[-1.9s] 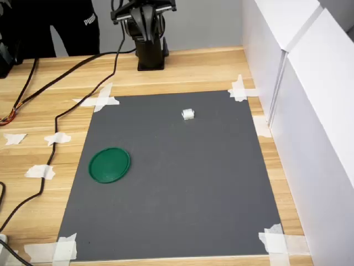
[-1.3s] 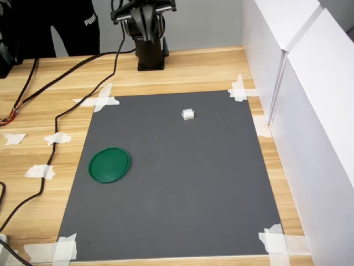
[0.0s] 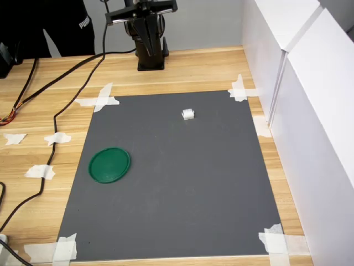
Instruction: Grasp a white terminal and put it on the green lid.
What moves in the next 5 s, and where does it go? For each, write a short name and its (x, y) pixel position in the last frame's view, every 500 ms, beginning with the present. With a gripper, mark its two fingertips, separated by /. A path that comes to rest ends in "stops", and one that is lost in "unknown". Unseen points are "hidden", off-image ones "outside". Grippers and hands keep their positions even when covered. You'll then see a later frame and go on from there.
gripper: (153, 56)/(153, 56) (153, 64)/(152, 64) (173, 60)/(158, 77) (194, 56)/(180, 75) (200, 76)/(188, 96) (195, 90)/(186, 110) (195, 99)/(185, 120) (193, 102)/(183, 123) (188, 103)/(179, 123) (193, 108)/(185, 125) (192, 107)/(184, 122)

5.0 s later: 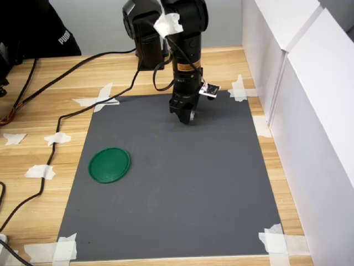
white terminal: (188, 115) (188, 115) (188, 115) (187, 114) (186, 113) (141, 124) (105, 138) (107, 155) (109, 157) stops
gripper: (192, 107)/(184, 122) (191, 104)/(183, 120) (195, 108)/(190, 123) (192, 107)/(187, 121) (190, 110)/(186, 118) (144, 112)/(133, 119) (114, 138)/(102, 145) (113, 155)/(100, 163) (121, 151)/(98, 166) (131, 122)/(103, 135) (118, 57)/(118, 57)

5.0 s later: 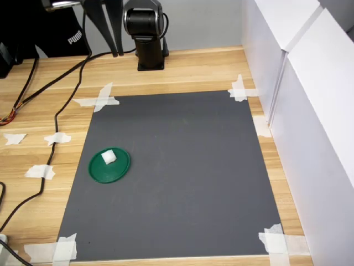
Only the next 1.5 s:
gripper: (118, 57)/(118, 57) (127, 28)/(127, 28) (123, 47)/(123, 47) (133, 56)/(133, 56)

